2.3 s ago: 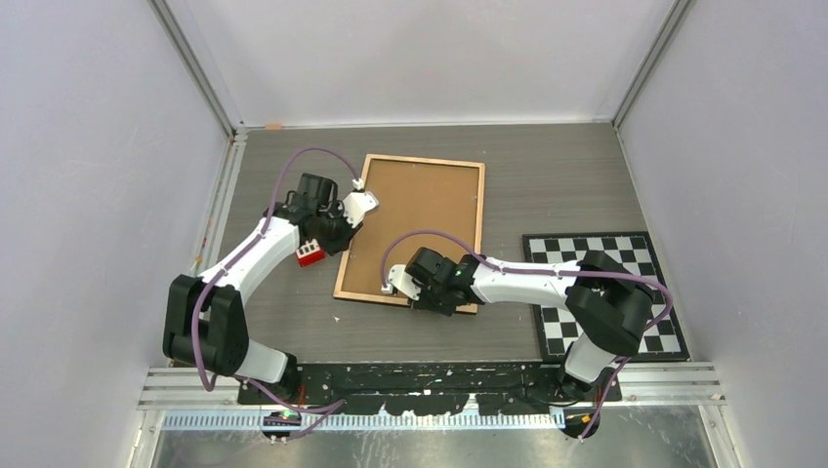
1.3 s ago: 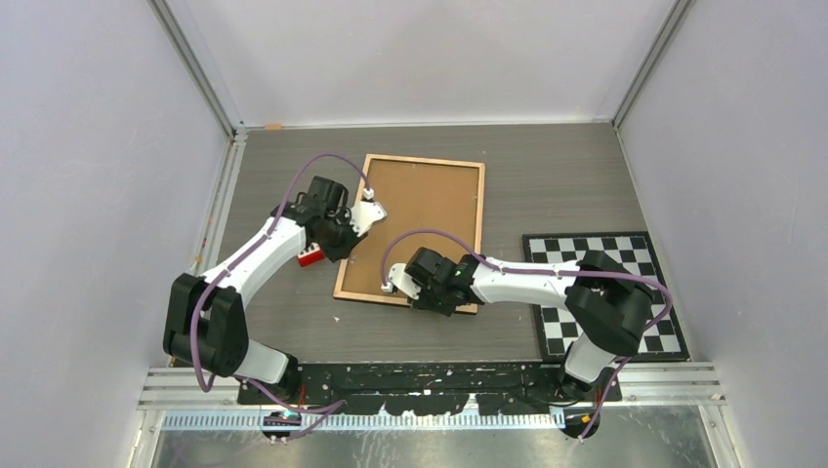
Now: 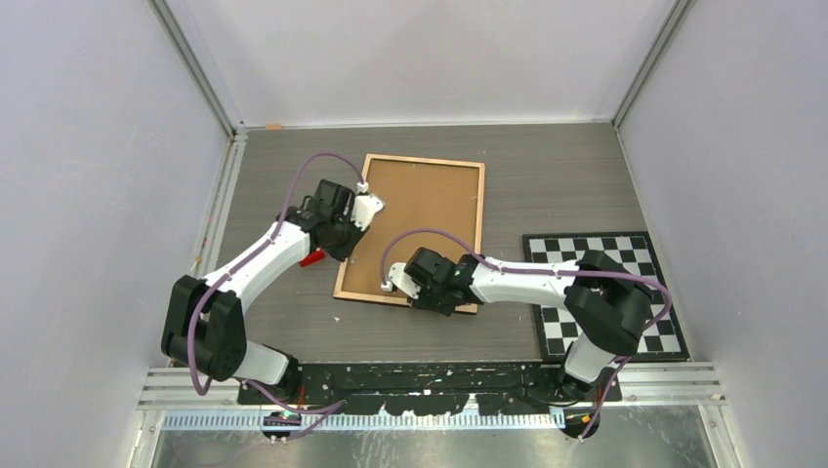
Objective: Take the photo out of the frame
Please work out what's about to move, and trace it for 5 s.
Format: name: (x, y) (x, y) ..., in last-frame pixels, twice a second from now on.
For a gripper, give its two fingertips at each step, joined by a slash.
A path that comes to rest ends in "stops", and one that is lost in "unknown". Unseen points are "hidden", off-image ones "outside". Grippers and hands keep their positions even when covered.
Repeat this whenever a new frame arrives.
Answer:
wooden picture frame: (415, 231) (418, 233) (429, 243) (435, 248) (435, 248) (434, 248) (429, 251) (418, 264) stops
robot's left gripper: (346, 250)/(350, 253) (357, 254)/(360, 257) (350, 233)/(354, 236) (349, 219)/(353, 222) (346, 211)/(350, 214) (343, 212)/(347, 215) (345, 217)/(348, 220) (353, 224)/(357, 227) (351, 224)/(354, 228) (353, 217)/(356, 221) (362, 221)/(364, 225)
robot's right gripper: (438, 306)/(440, 301) (438, 307)/(440, 301) (456, 326)/(457, 319) (455, 264)/(478, 238) (484, 229)/(516, 226) (486, 233)/(504, 234) (491, 233)/(492, 233) (479, 241)/(482, 240) stops

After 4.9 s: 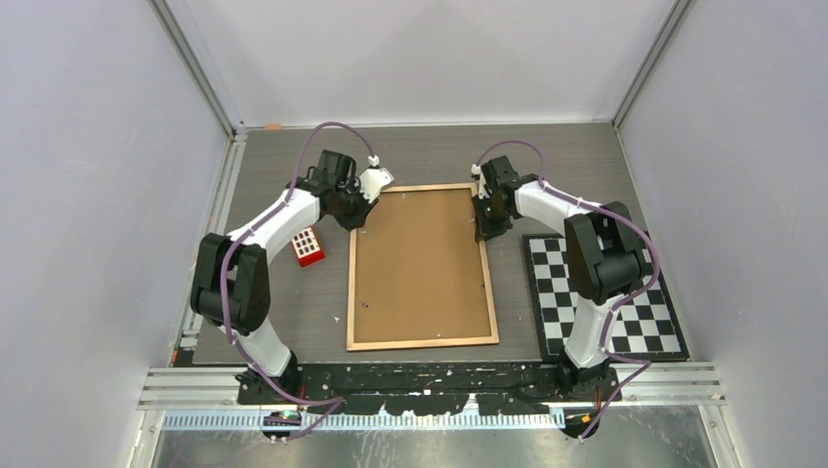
wooden picture frame: (418, 265) (418, 265) (413, 271) (427, 265) (441, 259) (435, 258) (425, 258) (417, 258) (416, 257) (421, 246) (427, 246)
black and white checkerboard: (602, 295) (602, 295) (602, 295) (610, 294) (618, 292) stops
robot's left gripper: (360, 220)/(363, 224) (364, 211)/(367, 214) (374, 189)/(378, 191) (382, 193)/(386, 196) (361, 181)/(365, 183) (333, 186)/(338, 187) (325, 186)/(330, 187) (326, 189)/(331, 190) (325, 191)/(330, 191) (331, 210)/(335, 212) (338, 233)/(341, 237)
robot's right gripper: (479, 241)/(483, 240) (479, 241)/(482, 240) (473, 245)/(477, 244) (473, 244)/(477, 243) (482, 215)/(485, 213) (438, 201)/(439, 198) (432, 185)/(449, 164) (491, 241)/(520, 239) (502, 250)/(520, 255) (512, 221)/(514, 222) (510, 213)/(513, 212)

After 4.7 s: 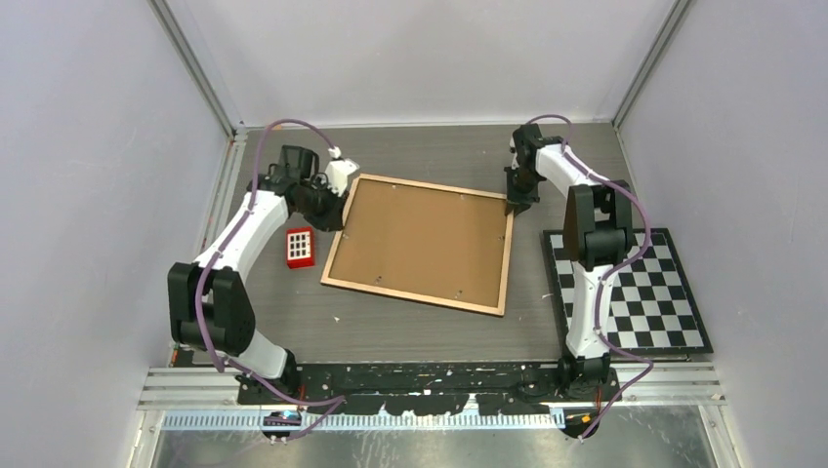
robot's left gripper: (337, 223)/(340, 226) (339, 236)/(342, 240) (342, 244)/(344, 248) (344, 242)/(347, 246) (346, 241)/(348, 245) (349, 236)/(352, 240) (354, 240)/(356, 244) (353, 218)/(356, 222) (344, 214)/(348, 217) (346, 209)/(350, 211) (348, 208)/(352, 210)
robot's right gripper: (510, 215)/(512, 215) (510, 213)/(514, 213) (509, 214)/(513, 213) (509, 214)/(513, 213) (509, 214)/(513, 213) (509, 214)/(513, 213) (509, 213)/(513, 213) (505, 203)/(509, 202) (478, 172)/(496, 165) (503, 225)/(521, 221) (518, 227)/(531, 222)

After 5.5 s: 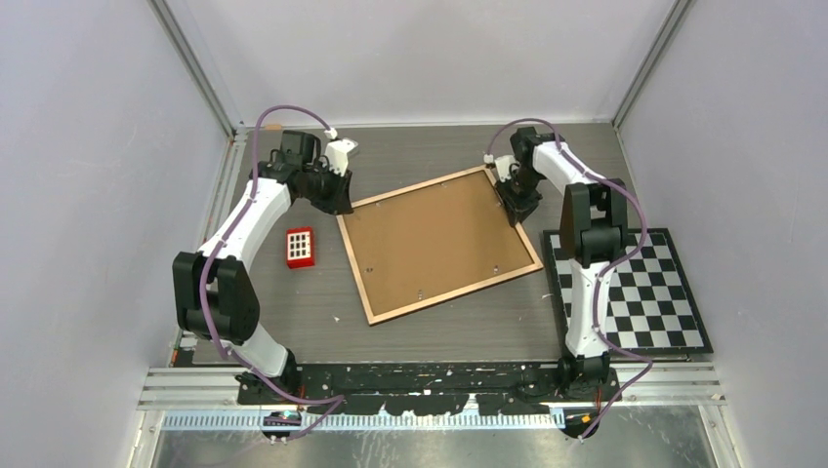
wooden picture frame: (433, 239) (433, 249) (443, 232) (444, 229) (444, 229) (444, 229) (428, 229) (417, 231) (416, 231) (419, 234) (421, 236)
robot's left gripper: (346, 207)/(350, 209) (346, 208)/(350, 210) (345, 208)/(349, 210) (347, 206)/(351, 208) (348, 205)/(352, 207) (346, 208)/(350, 210) (349, 221)/(352, 224) (352, 229)/(355, 232) (350, 231)/(353, 234) (350, 233)/(353, 236) (354, 242)/(356, 246)
robot's right gripper: (511, 225)/(516, 223) (501, 209)/(504, 205) (466, 167)/(487, 145) (506, 184)/(542, 182) (497, 234)/(528, 242) (496, 241)/(513, 244) (490, 233)/(499, 233) (481, 234)/(489, 233) (476, 218)/(483, 217) (475, 236)/(486, 237) (485, 239)/(491, 239)

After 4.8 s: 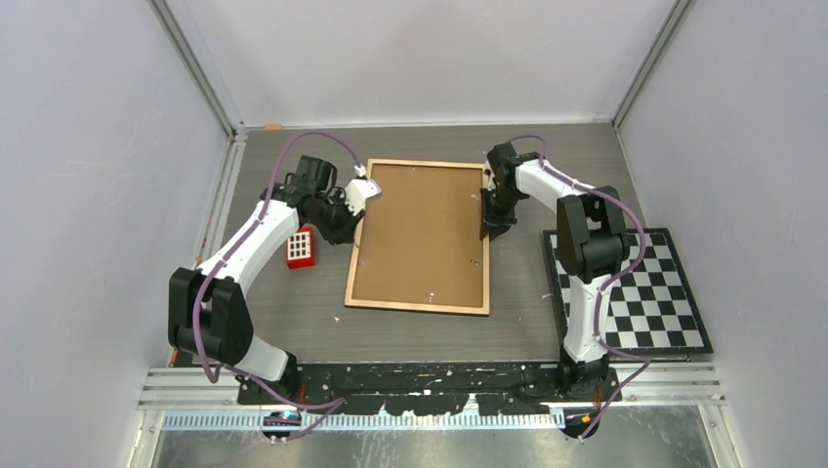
robot's left gripper: (350, 235)/(352, 239) (358, 249)/(360, 253) (356, 249)/(358, 253) (358, 253)/(359, 258) (359, 255)/(361, 260) (366, 251)/(369, 256) (374, 224)/(376, 228) (361, 202)/(364, 205) (364, 198)/(367, 201) (365, 199)/(368, 203) (367, 204)/(370, 207)
robot's right gripper: (484, 238)/(490, 239) (485, 239)/(491, 239) (485, 239)/(491, 240) (485, 239)/(491, 240) (485, 239)/(491, 240) (485, 239)/(491, 240) (484, 244)/(490, 244) (485, 255)/(491, 255) stops

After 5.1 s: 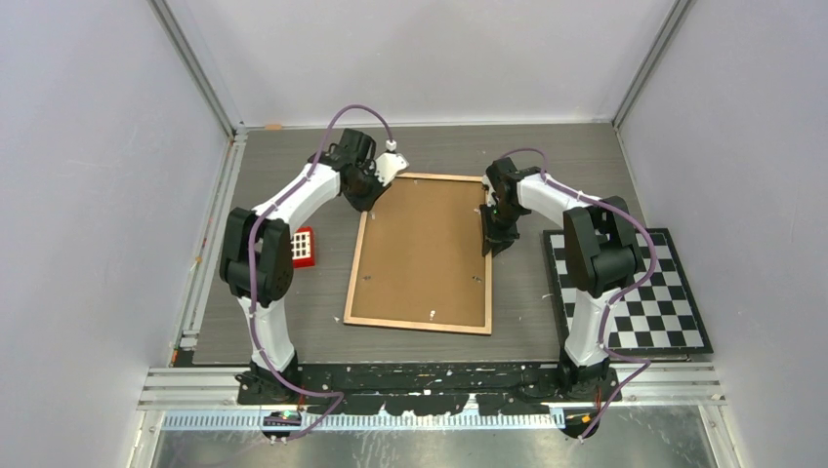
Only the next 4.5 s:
wooden picture frame: (423, 251) (423, 251) (423, 249) (422, 246) (423, 245) (436, 247) (435, 237) stops
robot's left gripper: (368, 205)/(371, 208) (370, 205)/(373, 208) (374, 206)/(378, 210) (356, 197)/(360, 200) (345, 200)/(349, 203) (334, 198)/(338, 200) stops
robot's right gripper: (485, 255)/(491, 255) (485, 255)/(491, 255) (488, 253)/(493, 253) (496, 220)/(501, 218) (476, 221)/(479, 218) (476, 204)/(479, 200) (454, 191)/(469, 172) (509, 221)/(537, 227) (513, 244)/(530, 250) (522, 248)/(523, 248)

